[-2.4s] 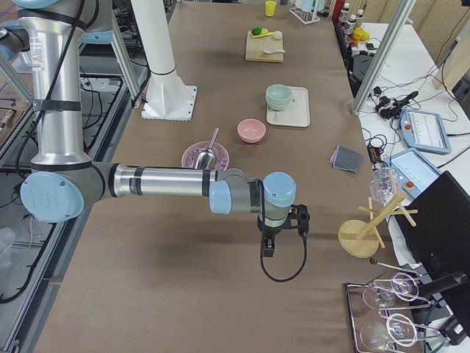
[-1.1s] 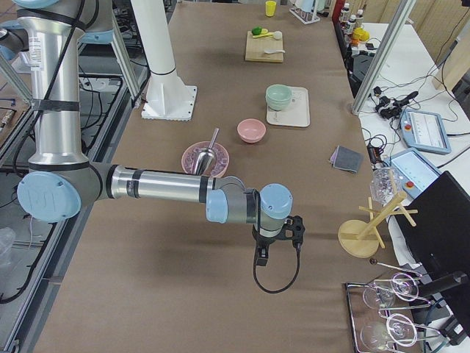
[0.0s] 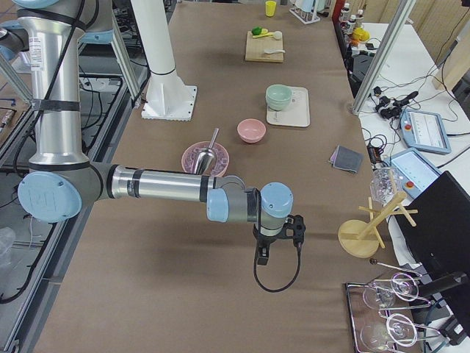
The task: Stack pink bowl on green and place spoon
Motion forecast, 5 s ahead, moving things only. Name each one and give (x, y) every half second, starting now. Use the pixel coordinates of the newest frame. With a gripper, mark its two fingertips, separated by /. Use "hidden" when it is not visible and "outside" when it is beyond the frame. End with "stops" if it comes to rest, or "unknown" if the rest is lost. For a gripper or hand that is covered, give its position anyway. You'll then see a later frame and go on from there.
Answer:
robot's left gripper: outside outside outside outside outside outside outside outside/(274, 1) (279, 0)/(276, 6) stops
robot's right gripper: (262, 233)/(261, 259) (262, 233)/(261, 258) (262, 232)/(261, 258) (262, 233)/(261, 258) (262, 233)/(260, 258) (262, 233)/(261, 258) (265, 230)/(264, 255) (282, 200)/(287, 224) (291, 158)/(300, 178) (280, 134)/(290, 150) (267, 123)/(276, 138)

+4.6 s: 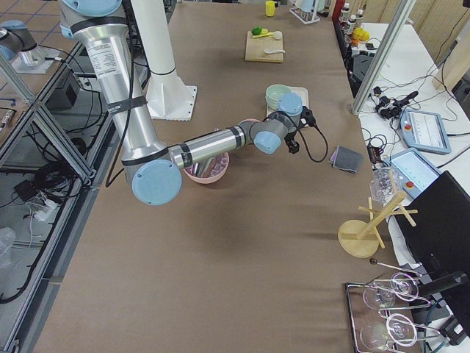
robot's left gripper: (280, 2)/(277, 8) (279, 3)/(276, 8) (279, 4)/(276, 9) (279, 5)/(276, 10) (279, 12)/(277, 17) (280, 28)/(280, 34) (284, 41)/(284, 49) (282, 45)/(282, 52) (279, 47)/(280, 53) stops
robot's right gripper: (278, 131)/(288, 147) (265, 123)/(274, 138) (254, 131)/(261, 142) (258, 138)/(258, 139) (266, 134)/(267, 135) (277, 129)/(278, 130) (285, 125)/(286, 125) (289, 118)/(289, 119) stops

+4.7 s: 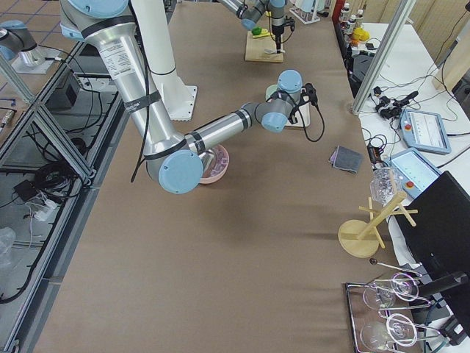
white spoon: (273, 51) (273, 48) (273, 45) (273, 42) (276, 41) (278, 42) (279, 42) (280, 43) (280, 44) (281, 52) (281, 68)
robot's left gripper: (278, 49)/(278, 53) (278, 51)/(278, 53) (276, 47)/(276, 49) (278, 41)/(278, 43) (281, 42)/(282, 43) (282, 42)/(282, 43) (282, 43)/(282, 44) (283, 44)/(284, 45) (283, 45)/(284, 46) (283, 50)/(284, 51) (284, 66)/(285, 67)
robot's right gripper: (289, 117)/(290, 118) (289, 117)/(290, 118) (292, 110)/(293, 111) (292, 94)/(293, 95) (284, 93)/(285, 94) (282, 98)/(282, 99) (281, 97)/(281, 98) (281, 95)/(281, 96) (283, 89)/(286, 99) (289, 85)/(292, 101) (294, 93)/(298, 110)

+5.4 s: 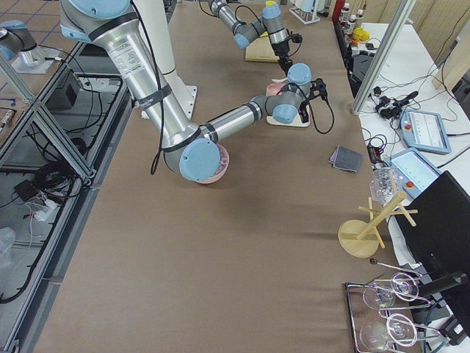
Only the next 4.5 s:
white spoon: (282, 80) (283, 85) (283, 90) stops
robot's left gripper: (289, 80)/(290, 81) (286, 85)/(288, 86) (284, 69)/(288, 73) (287, 47)/(288, 53) (284, 30)/(284, 37) (276, 10)/(275, 17) outside/(271, 6) outside/(269, 3) stops
robot's right gripper: (298, 104)/(304, 121) (300, 109)/(307, 126) (303, 117)/(311, 134) (303, 156)/(312, 174) (296, 188)/(303, 208) (295, 200)/(300, 222) (288, 193)/(290, 215) (272, 198)/(272, 221) (266, 208)/(264, 232) (268, 208)/(265, 232)

